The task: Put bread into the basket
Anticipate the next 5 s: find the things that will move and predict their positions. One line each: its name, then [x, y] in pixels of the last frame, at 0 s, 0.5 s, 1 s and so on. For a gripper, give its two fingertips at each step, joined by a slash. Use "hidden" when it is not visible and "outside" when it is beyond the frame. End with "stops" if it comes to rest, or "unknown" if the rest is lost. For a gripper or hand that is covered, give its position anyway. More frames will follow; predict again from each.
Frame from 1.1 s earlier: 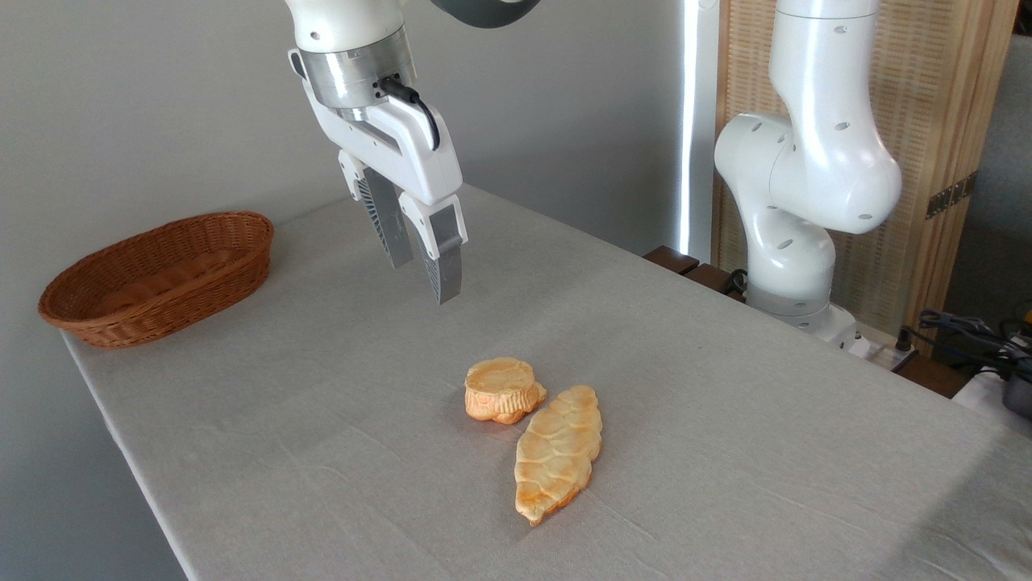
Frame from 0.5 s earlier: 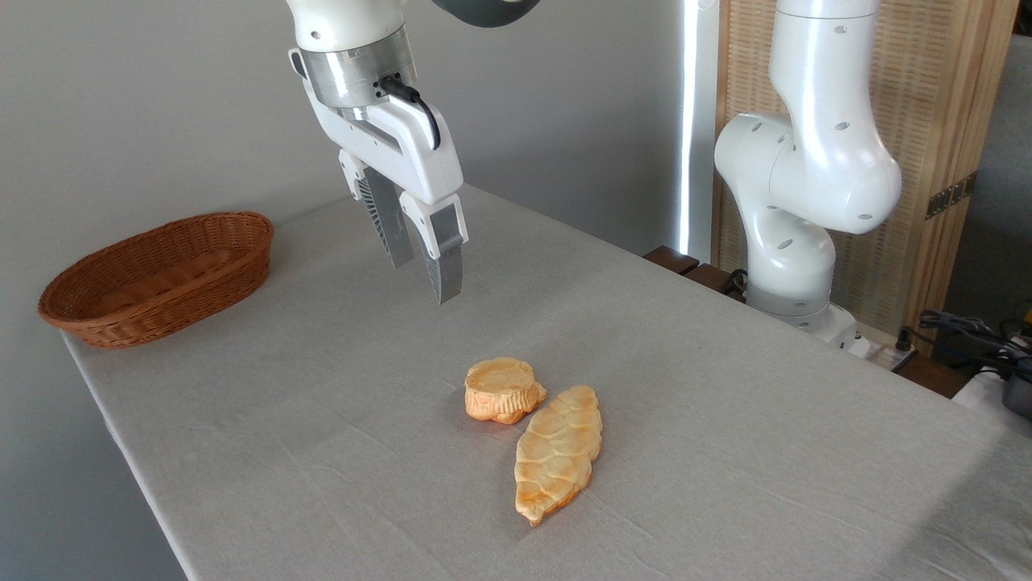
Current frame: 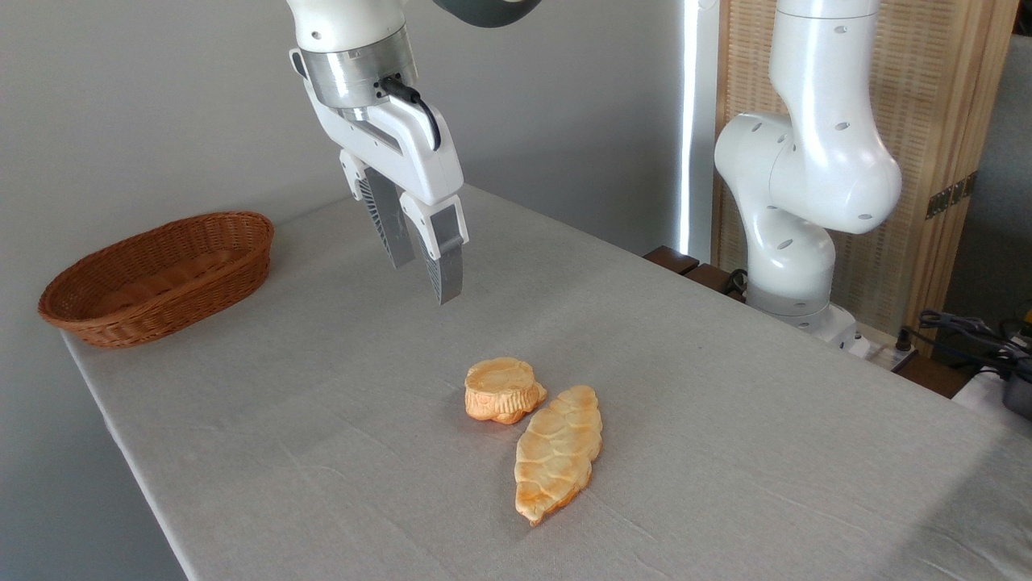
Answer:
small round bread roll: [503, 391] [503, 391] [503, 391] [503, 391] [503, 391] [503, 391] [503, 391] [504, 391] [497, 389] [436, 350] [294, 243]
white gripper with grey fingers: [403, 263]/[450, 300] [409, 270]/[455, 307] [411, 273]/[458, 311] [413, 285]/[461, 325] [437, 315]/[474, 358] [476, 345]/[493, 395] [480, 361]/[490, 415] [481, 371]/[489, 413] [475, 375]/[481, 406] [417, 331]/[424, 358] [271, 223]/[290, 249]

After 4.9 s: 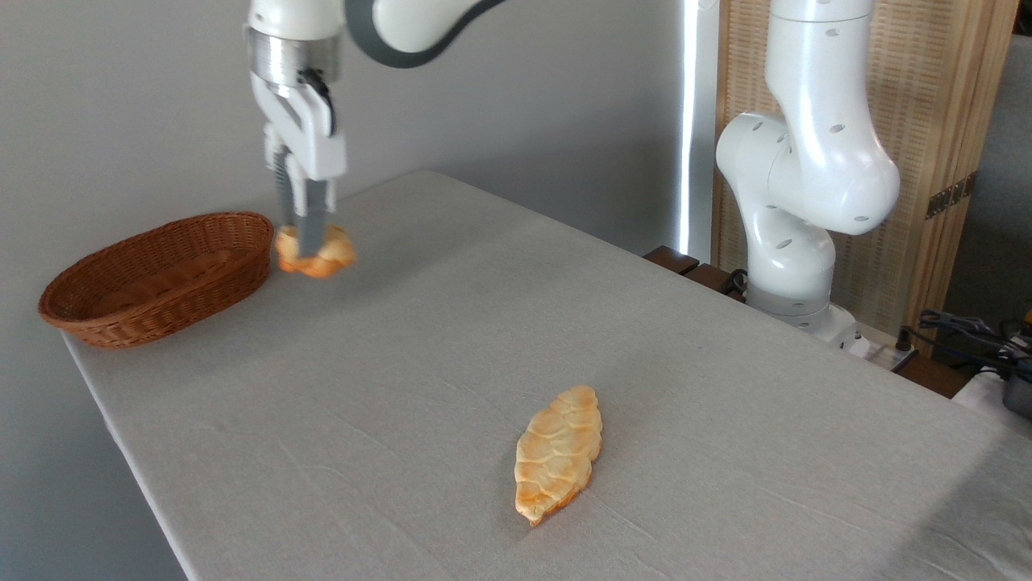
small round bread roll: [314, 250] [214, 214] [154, 200] [133, 213] [132, 221] [137, 255] [150, 284] stops
white gripper with grey fingers: [290, 231]/[310, 255] [196, 194]/[211, 224] [135, 179]/[147, 213] [115, 191]/[125, 224] [118, 199]/[126, 231] [121, 231]/[131, 265] [118, 228]/[139, 273] [100, 194]/[138, 238] [176, 216]/[225, 254] [325, 263]/[373, 295] [381, 295]/[433, 328]

